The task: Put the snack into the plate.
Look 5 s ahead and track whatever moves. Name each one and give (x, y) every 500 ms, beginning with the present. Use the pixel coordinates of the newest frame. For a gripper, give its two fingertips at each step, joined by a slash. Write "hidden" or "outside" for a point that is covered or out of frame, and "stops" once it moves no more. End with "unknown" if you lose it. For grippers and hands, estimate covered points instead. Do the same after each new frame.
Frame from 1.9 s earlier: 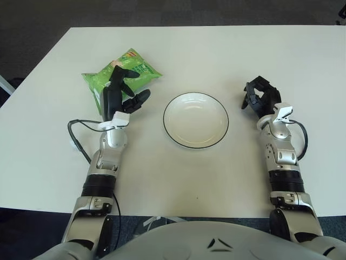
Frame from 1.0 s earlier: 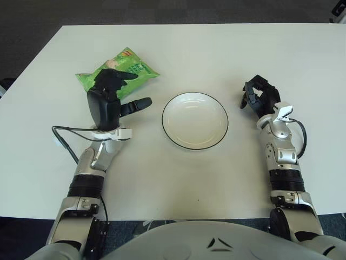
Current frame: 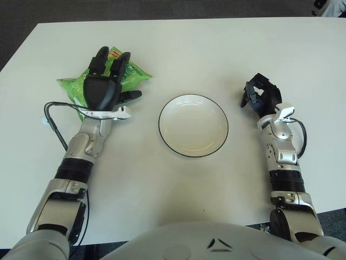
green chip bag: (102, 81) (103, 81) (98, 82) (95, 83) (94, 83) (94, 81) (108, 76) (127, 71) (145, 66) (159, 72) (172, 81)
left gripper: (141, 93)/(128, 53) (141, 90)/(123, 47) (137, 89)/(114, 49) (135, 88)/(111, 49) (134, 87)/(112, 53) (132, 84)/(118, 58) (139, 87)/(132, 63) (148, 92)/(149, 67) (157, 96)/(166, 71) (164, 106)/(179, 82) (172, 117)/(191, 94)

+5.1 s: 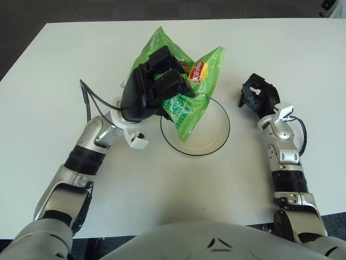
green chip bag: (174, 82) (174, 83) (175, 83) (180, 85) (186, 88) (192, 90) (192, 90) (193, 90) (194, 89) (195, 95) (196, 100)
left gripper: (173, 120)/(194, 96) (174, 120)/(194, 96) (174, 120)/(195, 96) (178, 119)/(198, 95) (182, 117)/(201, 94) (185, 115)/(204, 93) (185, 119)/(206, 99) (184, 122)/(207, 105) (183, 126)/(209, 110) (182, 124)/(208, 109) (179, 125)/(210, 108)
right gripper: (240, 106)/(242, 92) (239, 106)/(242, 92) (239, 107)/(242, 92) (238, 107)/(239, 91) (238, 107)/(236, 90) (237, 107)/(233, 89) stops

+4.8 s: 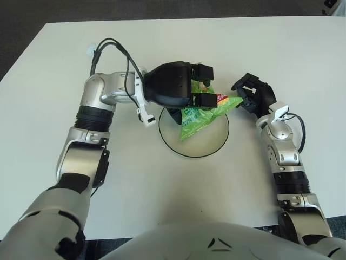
green chip bag: (196, 99) (196, 100) (196, 102) (197, 102) (197, 102) (197, 102) (198, 102) (201, 102) (203, 102) stops
left gripper: (181, 123)/(208, 109) (175, 127)/(213, 108) (170, 131)/(219, 107) (162, 127)/(213, 93) (153, 108)/(194, 61) (149, 90)/(173, 45) (151, 86)/(158, 55) (150, 80)/(144, 60) (145, 80)/(136, 60) (143, 81)/(134, 60) (145, 86)/(138, 65)
right gripper: (237, 107)/(232, 89) (236, 105)/(232, 88) (236, 103)/(232, 86) (236, 101)/(232, 85) (236, 101)/(232, 85) (236, 101)/(231, 84) (237, 101)/(232, 84) (240, 103)/(235, 85) (242, 103)/(237, 85) (242, 103)/(238, 86) (243, 103)/(240, 84)

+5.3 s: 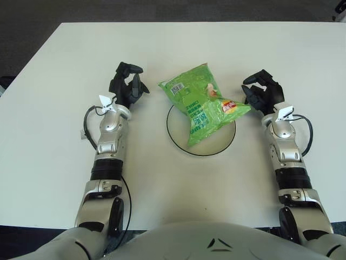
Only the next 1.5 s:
left gripper: (149, 93)/(143, 71) (151, 97)/(148, 76) stops
right gripper: (245, 103)/(243, 83) (248, 99)/(248, 79) (250, 96)/(250, 75) (251, 94)/(253, 72)

